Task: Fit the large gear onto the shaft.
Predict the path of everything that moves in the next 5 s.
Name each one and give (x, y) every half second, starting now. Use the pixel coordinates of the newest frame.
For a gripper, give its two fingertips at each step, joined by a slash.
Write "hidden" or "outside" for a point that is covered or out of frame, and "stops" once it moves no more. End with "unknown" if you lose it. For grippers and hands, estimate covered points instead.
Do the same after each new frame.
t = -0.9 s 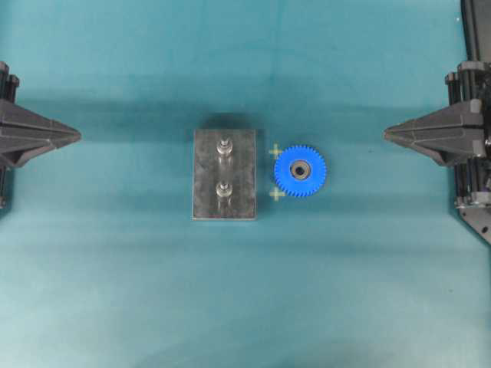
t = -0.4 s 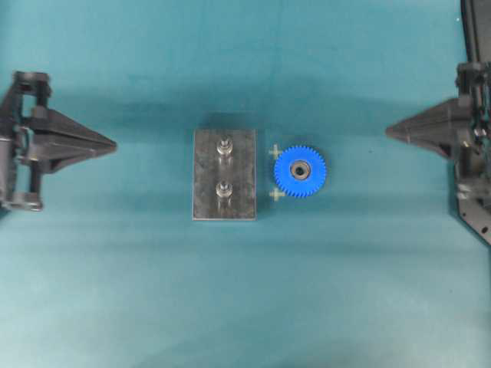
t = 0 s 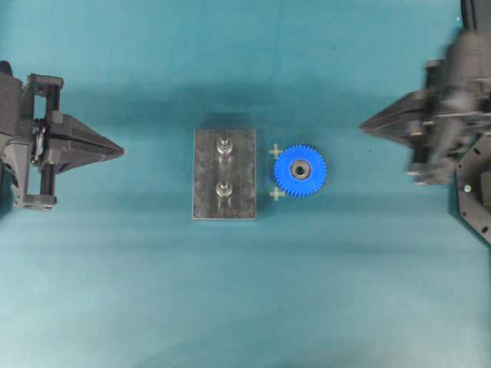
large blue gear: (300, 171) (300, 171) (300, 171) (300, 171) (303, 171) (288, 159) (252, 140) (228, 134) (223, 137) (223, 140) (224, 141)
robot's right gripper: (372, 126)/(372, 126) (316, 153)/(327, 115) (304, 168)/(318, 128) (299, 171)/(313, 133) (306, 167)/(314, 142) (298, 156)/(305, 135) (251, 125)/(259, 104) (228, 125)/(236, 104) (226, 133)/(234, 112) (226, 134)/(234, 113) (224, 140)/(237, 107)

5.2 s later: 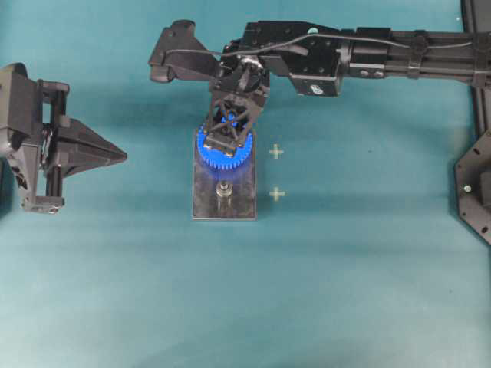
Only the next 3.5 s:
robot's left gripper: (124, 155)/(124, 157) (124, 155)/(124, 157) (124, 155)/(124, 157) (121, 155)/(121, 157) (114, 156)/(113, 157) (112, 157)/(112, 159) (110, 159)/(110, 161) (107, 160)/(106, 162)
robot's right gripper: (223, 140)/(236, 107) (221, 157)/(231, 123) (223, 156)/(234, 121) (247, 153)/(257, 116) (271, 155)/(280, 119) (304, 160)/(309, 123) (341, 171)/(343, 133) (372, 176)/(372, 138)

